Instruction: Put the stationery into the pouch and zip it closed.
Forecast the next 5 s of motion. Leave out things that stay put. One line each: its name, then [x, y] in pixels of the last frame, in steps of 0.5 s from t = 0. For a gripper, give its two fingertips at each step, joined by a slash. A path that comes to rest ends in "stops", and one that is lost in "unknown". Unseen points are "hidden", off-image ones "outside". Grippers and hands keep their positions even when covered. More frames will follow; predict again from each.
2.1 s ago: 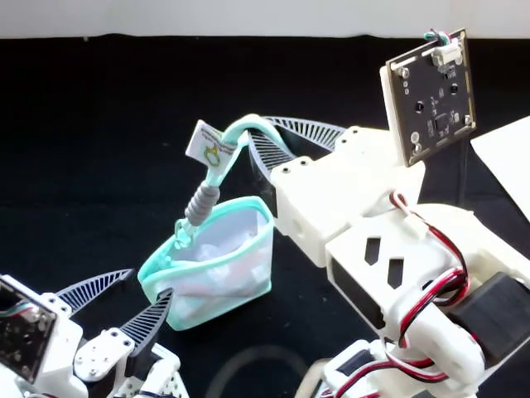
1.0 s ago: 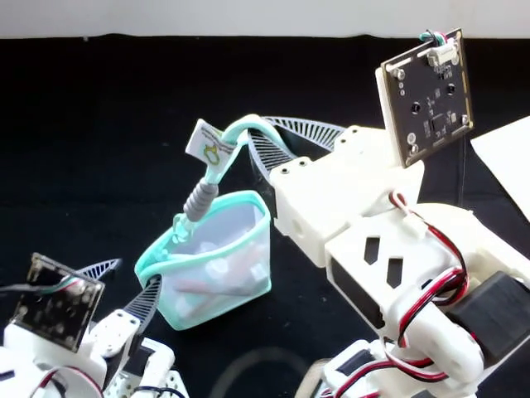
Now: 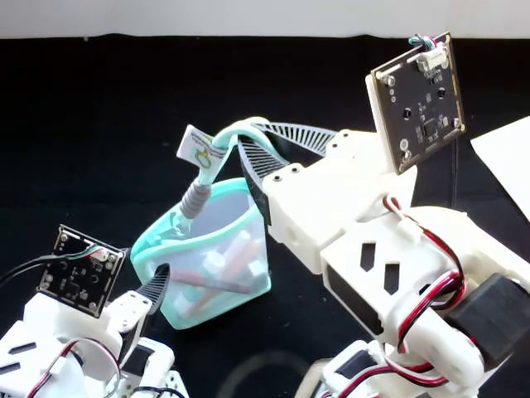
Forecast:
clear pouch with mint trim: [205, 255] [211, 260] [215, 263] [217, 265] [219, 266] [184, 257] [172, 257] [177, 259] [183, 261] [182, 250] [177, 232]
left gripper: [131, 250]/[167, 265] [146, 256]/[180, 275] [157, 261]/[187, 282] [164, 264]/[187, 282] [171, 267]/[187, 283] [137, 263]/[156, 278] [123, 260]/[141, 273] [128, 257]/[145, 270] [138, 253]/[153, 267] [152, 220]/[166, 232] [169, 167]/[181, 176]
right gripper: [238, 136]/[248, 124] [233, 140]/[245, 127] [239, 138]/[252, 125] [260, 126]/[273, 112] [282, 114]/[294, 100] [331, 114]/[342, 102] [369, 114]/[378, 104] [392, 115]/[401, 107] [411, 118]/[420, 109] [374, 136]/[383, 129] [300, 164]/[310, 159]

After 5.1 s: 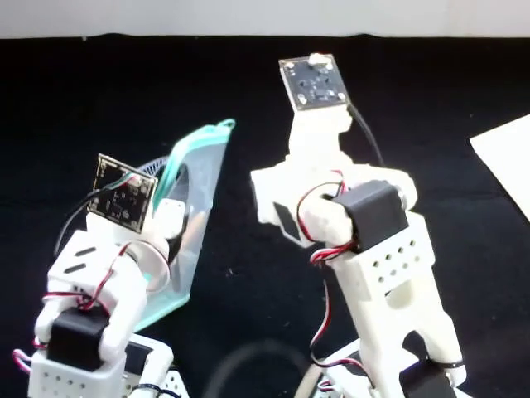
clear pouch with mint trim: [176, 229] [194, 223] [244, 218] [233, 206] stops
left gripper: [172, 157]/[184, 164] [186, 160]/[203, 170] [197, 196]/[225, 213] [168, 198]/[193, 208] [106, 194]/[114, 194] [70, 234]/[78, 234] [70, 251]/[77, 248] [69, 280]/[75, 276] stops
right gripper: [286, 170]/[295, 165] [323, 171]/[333, 167] [322, 171]/[332, 167] [318, 165]/[328, 162] [310, 193]/[320, 190] [366, 235]/[375, 234] [370, 252]/[378, 251] [367, 283]/[375, 282] [417, 289]/[426, 291] [401, 286]/[410, 288] [385, 284]/[393, 284]

